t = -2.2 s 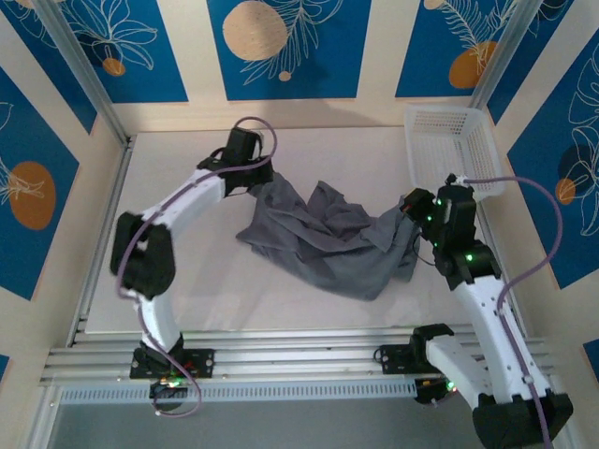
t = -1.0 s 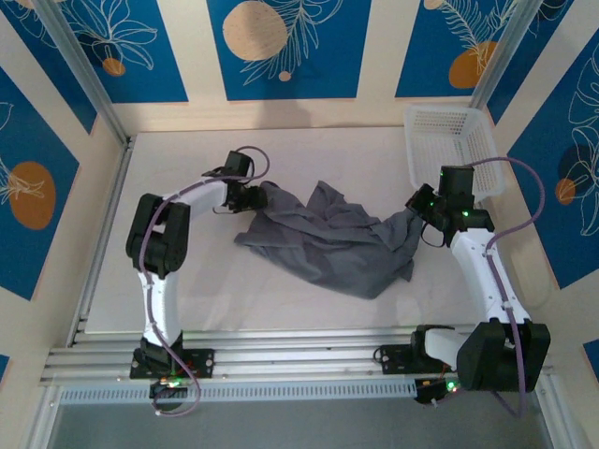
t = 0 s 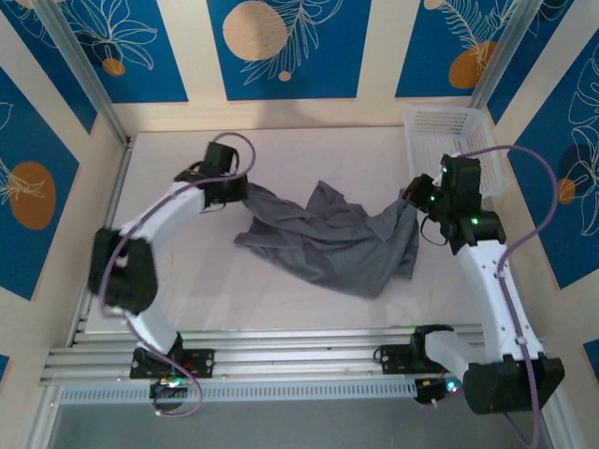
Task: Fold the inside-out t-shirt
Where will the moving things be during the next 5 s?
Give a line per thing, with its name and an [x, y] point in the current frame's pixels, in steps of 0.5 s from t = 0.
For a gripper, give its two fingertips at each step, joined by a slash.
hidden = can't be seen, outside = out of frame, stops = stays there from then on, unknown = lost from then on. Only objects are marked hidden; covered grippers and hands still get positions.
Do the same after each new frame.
gray t-shirt: [330, 239] [324, 231] [326, 240] [328, 249] [327, 251] [327, 251] [327, 251] [318, 185] [311, 142] [312, 183] [315, 199]
robot's left gripper: [241, 192]/[241, 192] [221, 175]/[221, 175] [247, 170]/[247, 170] [250, 192]/[250, 192] [242, 213]/[255, 210] [248, 248]/[258, 243] [251, 245]/[254, 244] [239, 203]/[239, 203] [103, 111]/[103, 111] [102, 112]/[102, 112] [89, 123]/[89, 123]
robot's right gripper: [413, 186]/[413, 186] [440, 162]/[440, 162] [439, 153]/[439, 153] [415, 200]/[415, 200] [415, 196]/[415, 196] [407, 198]/[407, 198] [405, 198]/[405, 198] [408, 178]/[408, 178] [530, 55]/[530, 55] [548, 32]/[548, 32] [534, 40]/[534, 40]

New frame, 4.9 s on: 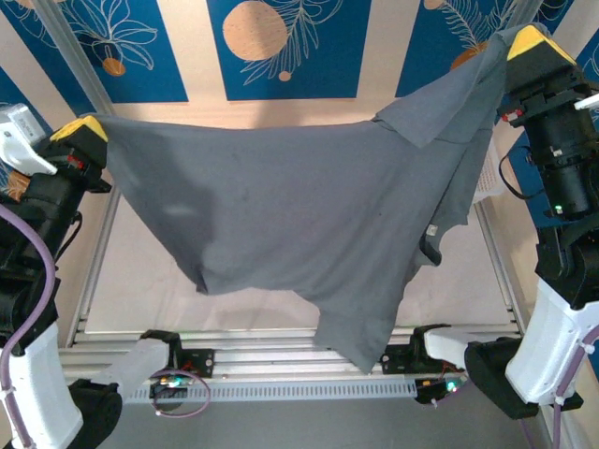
gray t-shirt: [316, 201] [312, 195] [304, 170] [299, 78] [317, 166] [312, 180] [308, 207] [307, 213] stops
robot's left gripper: [94, 116]/[94, 116] [72, 124]/[72, 124] [166, 59]/[166, 59] [122, 26]/[122, 26] [208, 192]/[208, 192] [192, 213]/[192, 213] [172, 203]/[186, 199] [223, 165]/[224, 164] [223, 177]/[223, 177] [196, 175]/[203, 168] [209, 210]/[222, 202]
robot's right gripper: [531, 30]/[531, 30] [573, 55]/[573, 55] outside outside [377, 200]/[377, 200] [408, 207]/[408, 207] [434, 200]/[442, 214] [364, 197]/[369, 201] [349, 218]/[351, 219] [352, 219]/[358, 222] [393, 256]/[407, 272]

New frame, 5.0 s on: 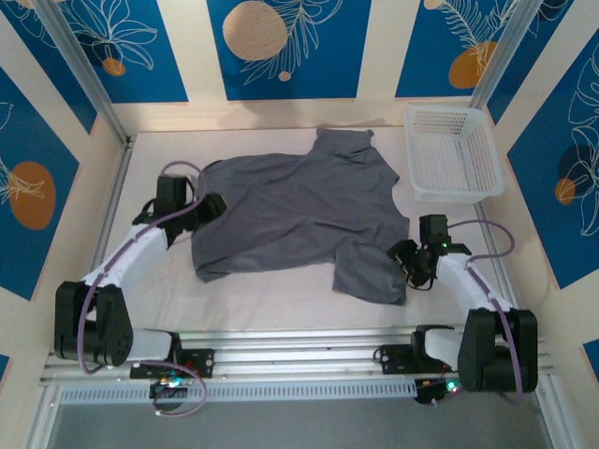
robot's left gripper: [209, 212]/[222, 204] [204, 231]/[217, 223] [200, 235]/[214, 227] [195, 238]/[210, 231] [195, 239]/[210, 232] [193, 242]/[208, 235] [193, 277]/[203, 270] [197, 273]/[197, 272] [176, 271]/[176, 271] [184, 266]/[184, 266] [191, 226]/[191, 226]
robot's right gripper: [393, 256]/[407, 272] [368, 289]/[370, 290] [382, 271]/[394, 284] [402, 262]/[402, 262] [412, 244]/[420, 255] [402, 266]/[403, 268] [406, 245]/[406, 245] [403, 248]/[403, 248] [415, 265]/[415, 265] [414, 264]/[414, 264] [412, 222]/[412, 222]

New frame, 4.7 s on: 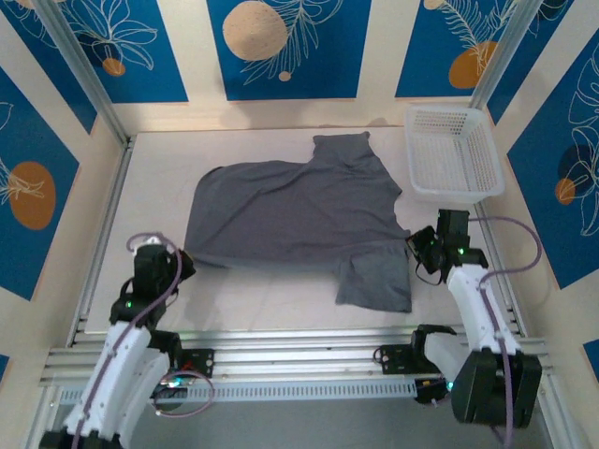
gray t-shirt: [305, 221] [308, 210] [307, 209] [306, 208] [304, 206] [303, 203] [302, 200] [290, 225] [292, 229] stops
robot's left gripper: [185, 257]/[185, 257] [192, 225]/[192, 225] [188, 221]/[192, 219] [204, 214]/[215, 207] [212, 236]/[225, 231] [216, 241]/[229, 236] [221, 235]/[221, 235] [203, 265]/[203, 265] [190, 272]/[194, 270] [183, 216]/[196, 211] [187, 208]/[202, 203]
robot's right gripper: [415, 245]/[415, 245] [410, 216]/[410, 216] [397, 207]/[404, 216] [399, 240]/[409, 252] [373, 242]/[373, 242] [372, 158]/[384, 170] [379, 230]/[380, 231] [374, 258]/[376, 259] [374, 244]/[381, 247] [362, 167]/[377, 166] [353, 174]/[370, 172]

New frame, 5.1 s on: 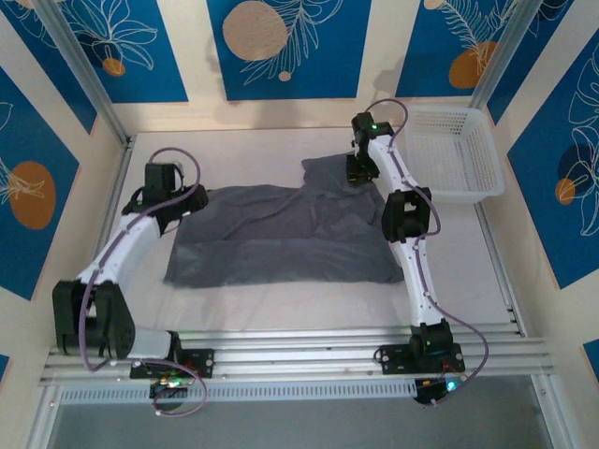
gray t-shirt: [292, 230] [291, 231] [291, 231] [290, 232] [290, 232] [290, 232] [289, 231] [286, 237] [285, 242] stops
robot's left gripper: [186, 201]/[201, 195] [193, 178]/[206, 174] [205, 191]/[209, 191] [188, 186]/[192, 185] [195, 178]/[206, 176] [195, 188]/[195, 188] [192, 181]/[192, 181] [174, 190]/[174, 190] [167, 214]/[167, 214] [170, 252]/[174, 247] [183, 226]/[194, 220]
robot's right gripper: [354, 177]/[367, 176] [358, 163]/[358, 163] [355, 159]/[355, 159] [366, 163]/[366, 163] [364, 164]/[364, 164] [365, 164]/[365, 164] [368, 164]/[368, 164] [378, 184]/[378, 184] [379, 196]/[379, 196] [377, 224]/[388, 231] [371, 188]/[386, 194]

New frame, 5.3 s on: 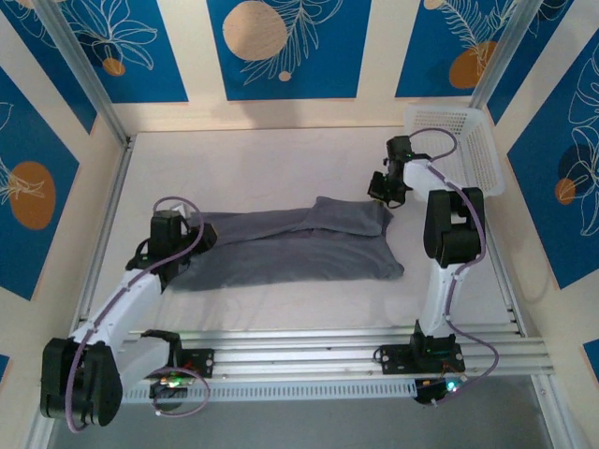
robot's left gripper: [200, 236]/[211, 231] [201, 236]/[213, 231] [213, 231]/[225, 227] [247, 234]/[264, 234] [245, 232]/[269, 233] [246, 231]/[271, 234] [245, 227]/[269, 229] [230, 231]/[247, 229] [232, 238]/[232, 238] [236, 228]/[236, 228] [257, 172]/[257, 172]
robot's right gripper: [375, 197]/[376, 197] [380, 252]/[383, 253] [340, 207]/[357, 212] [331, 222]/[331, 222] [329, 219]/[343, 222] [331, 223]/[331, 223] [325, 252]/[336, 255] [334, 262]/[337, 263] [353, 267]/[357, 268] [362, 254]/[365, 255] [279, 268]/[284, 269]

